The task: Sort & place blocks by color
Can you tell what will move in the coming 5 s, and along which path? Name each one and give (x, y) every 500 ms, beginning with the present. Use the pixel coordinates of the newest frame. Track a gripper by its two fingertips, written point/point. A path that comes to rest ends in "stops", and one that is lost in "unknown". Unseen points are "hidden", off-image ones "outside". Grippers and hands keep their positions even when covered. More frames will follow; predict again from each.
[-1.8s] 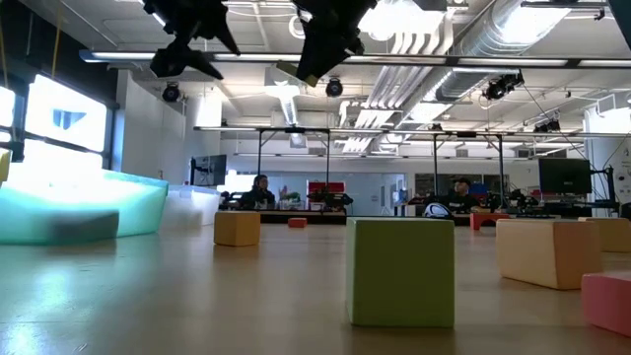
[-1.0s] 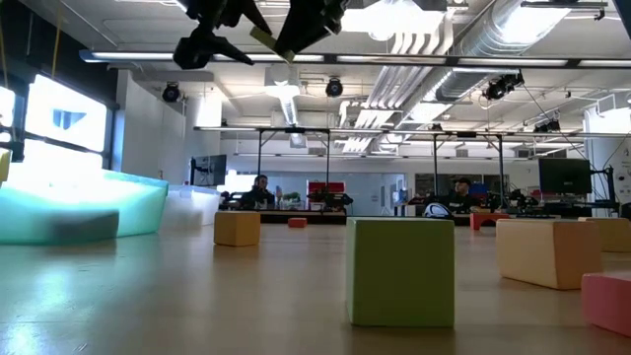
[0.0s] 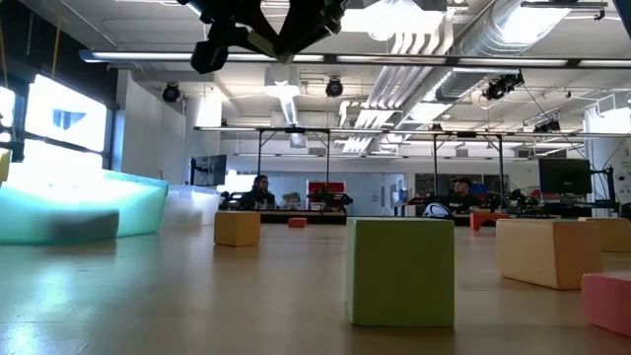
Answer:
yellow-green flat block: (269, 47) (267, 54) (232, 92) (211, 115) hidden hidden hidden hidden hidden hidden hidden
robot's left gripper: (275, 54)/(277, 49) (273, 59)/(275, 54) (250, 93)/(252, 91) (204, 131)/(206, 130) (191, 169)/(194, 169) (187, 175)/(192, 176) (187, 175)/(193, 176) (213, 152)/(219, 152) (222, 144)/(228, 143) stops
robot's right gripper: (278, 55)/(282, 57) (276, 55)/(283, 59) (282, 69)/(295, 75) (288, 77)/(303, 84) (288, 78)/(303, 85) (288, 77)/(304, 85) (313, 95)/(332, 102) (369, 125)/(383, 123) (396, 140)/(407, 139) (420, 146)/(428, 144) (441, 172)/(444, 171)

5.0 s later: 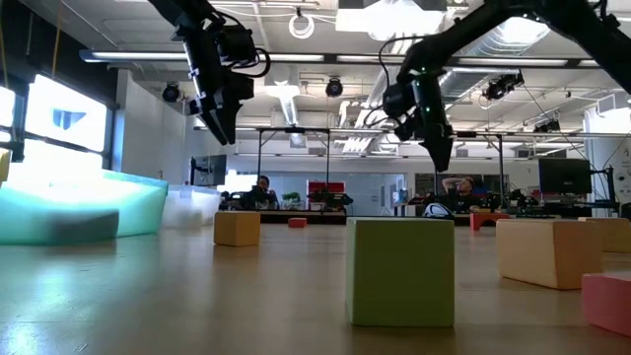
red arch block: (489, 221) (489, 221) (489, 221) (489, 221) (489, 221) (489, 221) (501, 222) (501, 222) (503, 222) (506, 223) (542, 216)
robot's right gripper: (441, 172)/(444, 171) (456, 180)/(456, 179) (473, 191)/(471, 189) (477, 194)/(475, 193) (473, 192)/(470, 188) (445, 208)/(446, 204) (487, 224)/(482, 217) (492, 218)/(491, 211) (492, 221)/(493, 216) stops

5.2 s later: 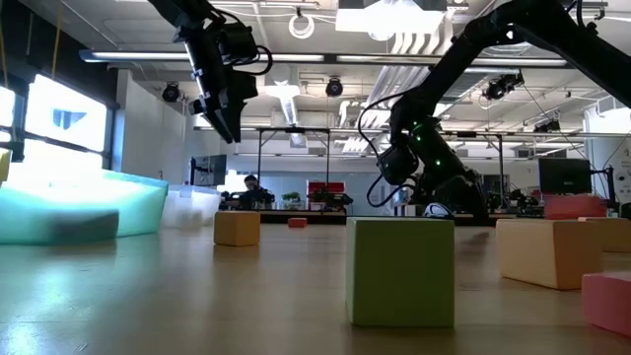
long orange block: hidden (172, 277) (57, 281) stops
robot's right gripper: (488, 222)/(489, 222) (477, 226)/(478, 224) (426, 204)/(430, 204) (421, 179)/(424, 180) (449, 181)/(451, 181) (498, 192)/(500, 190) (507, 161)/(515, 163) (541, 165)/(563, 162) (584, 190)/(606, 179) (614, 230)/(622, 217) outside

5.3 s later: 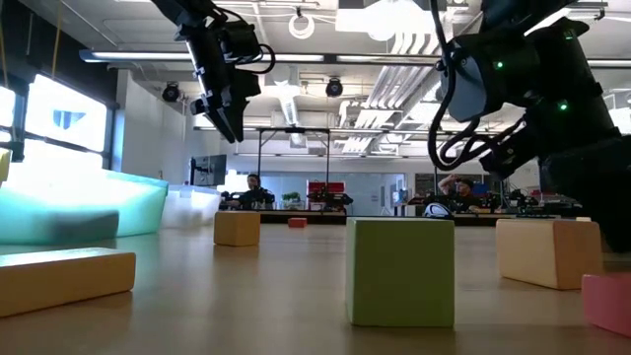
orange cube: (607, 235) (604, 235) (504, 187) (403, 139) (348, 88) (339, 55) (345, 51) stops
robot's left gripper: (234, 141)/(240, 140) (234, 141)/(240, 140) (237, 141)/(243, 139) (249, 134)/(253, 128) (276, 118)/(277, 110) (317, 88)/(317, 83) (333, 66)/(336, 66) (339, 54)/(342, 54) (339, 52)/(345, 50) (344, 43)/(350, 43) (346, 45)/(351, 46)
robot's right gripper: (620, 255)/(615, 241) (615, 253)/(609, 246) (544, 228)/(548, 228) (375, 148)/(384, 153) (333, 90)/(339, 99) (328, 47)/(332, 58) (338, 49)/(342, 61) (339, 50)/(343, 61) (339, 50)/(343, 61) (337, 43)/(341, 55) (336, 42)/(340, 55)

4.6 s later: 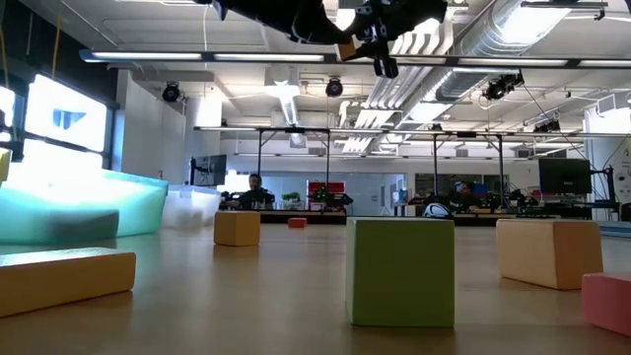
orange cube: (346, 49) (346, 50) (338, 61) (294, 82) (191, 74) hidden hidden hidden hidden hidden hidden
robot's left gripper: (344, 41)/(350, 41) (347, 47)/(351, 48) (344, 52)/(347, 54) (305, 85)/(304, 86) (194, 81)/(187, 75) outside outside outside (55, 106)/(9, 78) (132, 118)/(100, 106) (141, 117)/(111, 106)
robot's right gripper: (337, 42)/(340, 55) (337, 43)/(340, 56) (335, 43)/(342, 64) (339, 47)/(346, 70) (341, 62)/(349, 81) (343, 68)/(352, 85) (343, 68)/(351, 84) (351, 75)/(360, 91) (377, 73)/(384, 93) (383, 39)/(390, 69) outside/(448, 13)

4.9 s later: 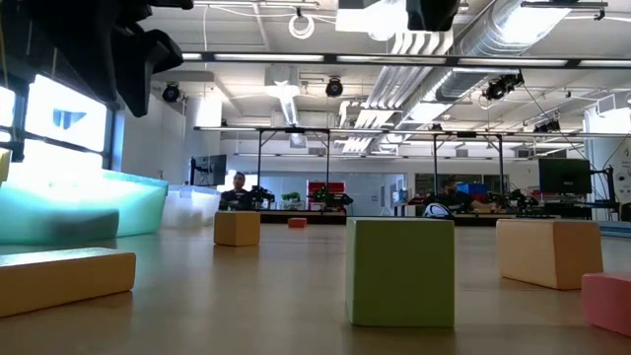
red flat block: (619, 304) (619, 304) (619, 304) (619, 304) (619, 304) (604, 299) (585, 285) (507, 202) (372, 95) (336, 76) (305, 71)
robot's left gripper: (141, 117)/(111, 106) (141, 117)/(110, 106) (141, 117)/(110, 106) (142, 117)/(110, 106) (142, 117)/(110, 106) (142, 117)/(110, 106) (142, 117)/(110, 106) (145, 119)/(120, 107) (192, 116)/(181, 93) (258, 62)/(261, 21) (267, 73)/(274, 36)
robot's right gripper: outside/(434, 29) outside outside outside/(622, 108) outside outside outside (594, 203)/(552, 205) (405, 102)/(397, 104) (365, 85)/(359, 83) (335, 84)/(331, 83)

